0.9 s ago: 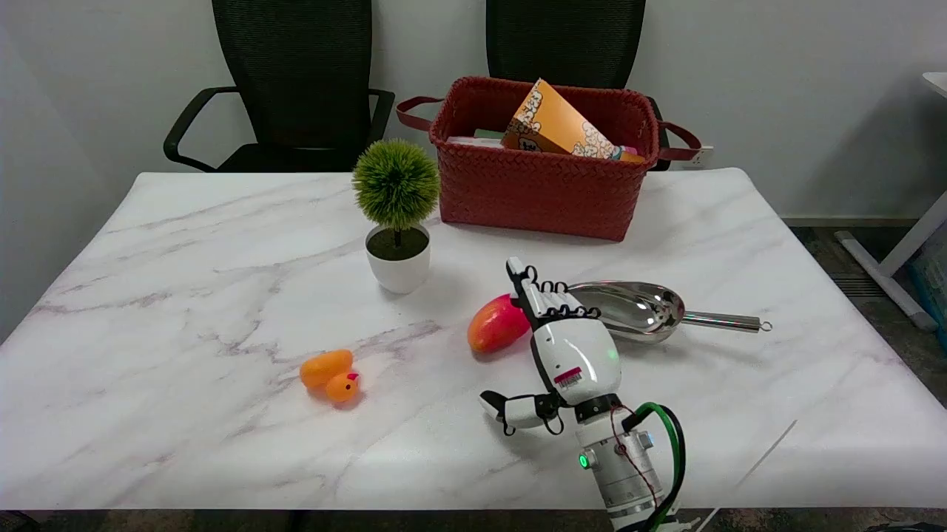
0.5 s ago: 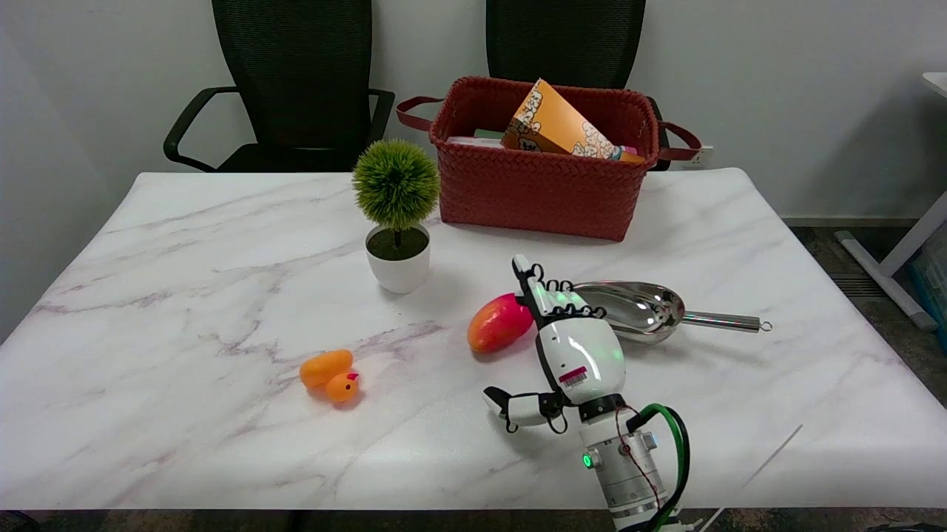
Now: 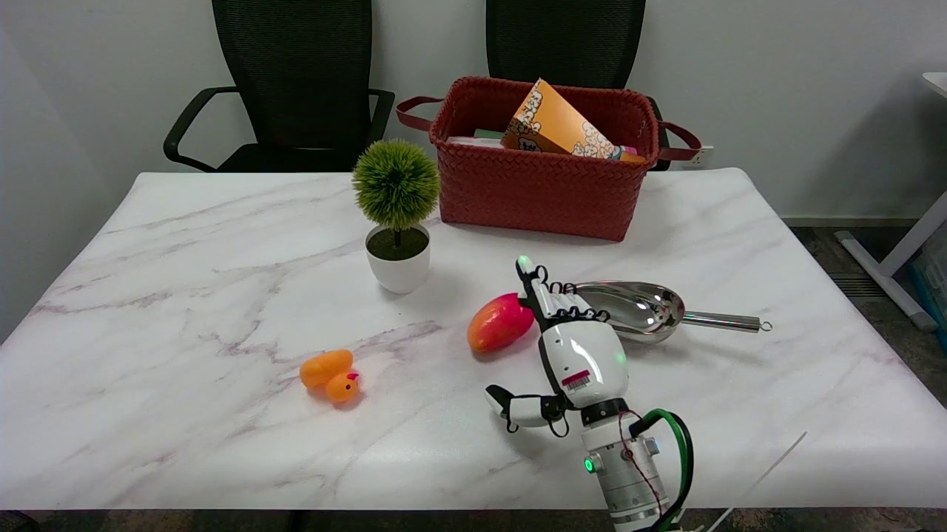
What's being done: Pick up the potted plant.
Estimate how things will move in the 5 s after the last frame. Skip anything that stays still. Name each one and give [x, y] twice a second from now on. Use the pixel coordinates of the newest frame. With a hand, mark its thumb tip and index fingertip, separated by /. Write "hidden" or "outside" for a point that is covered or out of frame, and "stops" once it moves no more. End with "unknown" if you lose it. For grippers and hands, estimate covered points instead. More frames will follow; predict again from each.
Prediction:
right robot hand: [488, 389]/[522, 259] [490, 383]/[528, 253] [488, 366]/[534, 235] [489, 347]/[542, 215] [490, 332]/[551, 200] [489, 319]/[563, 191] [482, 313]/[566, 186] [469, 311]/[557, 180] [456, 309]/[548, 175] [447, 301]/[540, 168] [443, 288]/[533, 162]

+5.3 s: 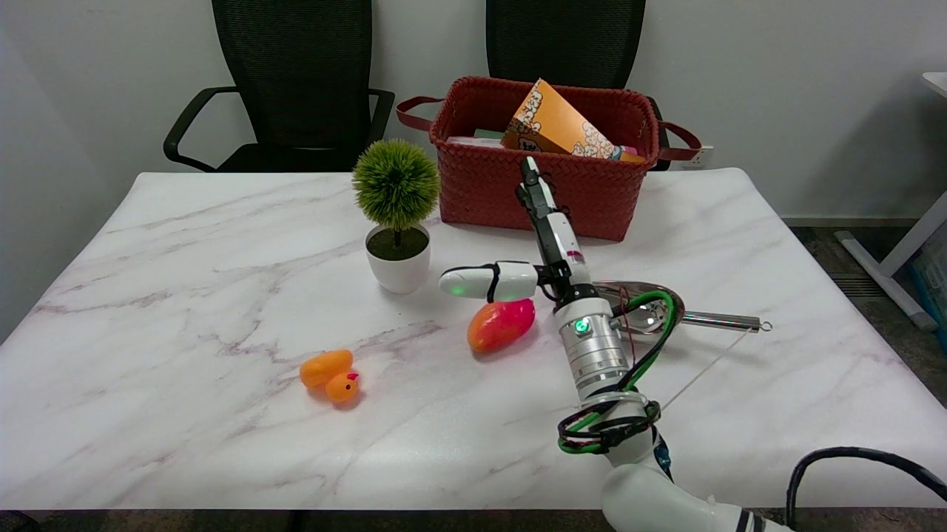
right robot hand: [441, 281]/[528, 160] [436, 269]/[515, 160] [423, 263]/[496, 163] [408, 259]/[477, 167] [395, 257]/[460, 173] [384, 261]/[446, 180] [374, 271]/[434, 187] [370, 272]/[429, 194] [366, 274]/[423, 200] [363, 275]/[417, 207] [364, 271]/[403, 217]

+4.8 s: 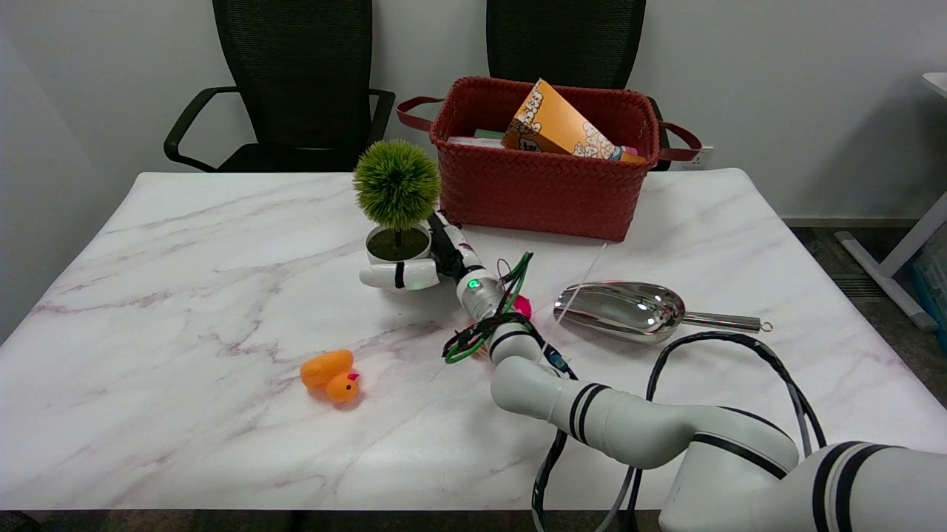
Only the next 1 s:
right robot hand: [363, 275]/[410, 211] [367, 266]/[394, 225] [365, 262]/[394, 223]

